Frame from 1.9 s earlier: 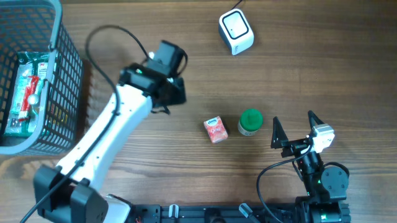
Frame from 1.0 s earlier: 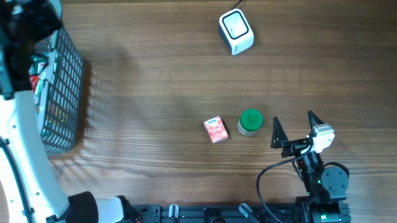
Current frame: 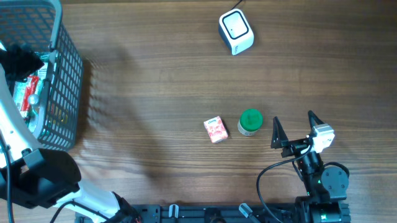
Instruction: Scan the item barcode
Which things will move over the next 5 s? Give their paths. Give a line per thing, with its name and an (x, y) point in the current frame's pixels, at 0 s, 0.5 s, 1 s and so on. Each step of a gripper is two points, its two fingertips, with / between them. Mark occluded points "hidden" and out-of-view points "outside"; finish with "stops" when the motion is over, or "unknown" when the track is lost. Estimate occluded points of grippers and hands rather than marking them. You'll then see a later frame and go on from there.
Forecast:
small yellow bottle with silver cap: (45, 107) (47, 108) (49, 108) (51, 108) (41, 95) (26, 54) (66, 39) (151, 75) (189, 95) (199, 107) (200, 111)
robot's left gripper: (8, 86)/(36, 67) (26, 106)/(52, 88) (36, 108)/(55, 94) (44, 104)/(51, 99) (42, 101)/(49, 97) outside (45, 27)/(55, 23) (138, 67)/(147, 66) (192, 86)/(200, 87) (197, 98)/(204, 99) (194, 96)/(202, 97)

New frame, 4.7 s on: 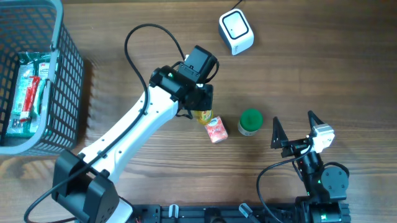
small yellow bottle with silver cap: (202, 112) (198, 111) (194, 109) (193, 108) stops
robot's left gripper: (197, 100)/(204, 100) (192, 95)/(199, 96) (189, 99)/(196, 99) (189, 99)/(196, 99) (189, 99)/(196, 100) (188, 99)/(197, 100) (178, 97)/(208, 101) (182, 76)/(214, 82) outside outside outside/(27, 70)

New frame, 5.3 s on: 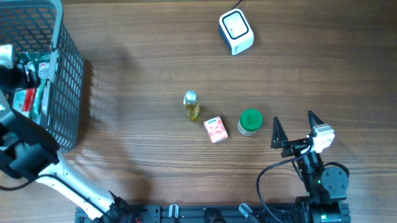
green and white flat packet: (32, 94) (32, 94) (32, 94) (32, 92) (24, 74) (26, 51) (80, 70) (133, 89) (152, 99) (149, 103) (147, 105)
robot's left gripper: (8, 88)/(40, 82) (23, 94)/(53, 92) (27, 96)/(56, 95) (39, 96)/(44, 96) (27, 62)/(30, 62) outside (122, 67)/(124, 67) (151, 89)/(152, 89) (152, 105)/(155, 105) (145, 106)/(161, 108) (126, 80)/(157, 80)

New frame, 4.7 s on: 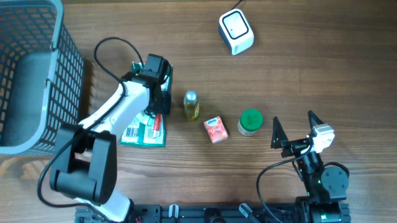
robot's left gripper: (140, 103)/(163, 106) (114, 70)/(147, 64) (96, 71)/(128, 61) stops
robot's right gripper: (275, 118)/(307, 112) (275, 118)/(307, 112) (275, 118)/(307, 112) (275, 118)/(307, 112) (275, 118)/(307, 112) (275, 118)/(307, 112) (275, 118)/(307, 112) (276, 118)/(307, 112) (273, 119)/(299, 114) (280, 115)/(307, 109) (279, 94)/(304, 97)

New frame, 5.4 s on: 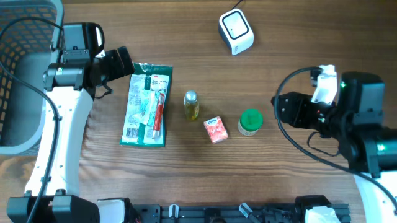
robot's right gripper: (273, 100)/(288, 103) (253, 112)/(272, 111) (252, 105)/(275, 103) (245, 107)/(279, 110) (242, 109)/(274, 114) (241, 114)/(272, 118) (238, 120)/(267, 124) (238, 120)/(265, 123) (240, 121)/(262, 122) stops

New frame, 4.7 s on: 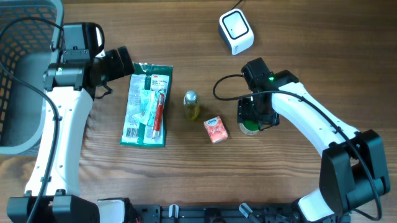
robot's right gripper: (242, 120)/(263, 121) (241, 123)/(264, 124) (236, 120)/(264, 122) (238, 121)/(263, 123) (240, 123)/(264, 124) (244, 123)/(267, 123) (247, 122)/(268, 122) (243, 122)/(271, 120) (248, 126)/(268, 126) (242, 119)/(271, 119) (242, 122)/(270, 122)

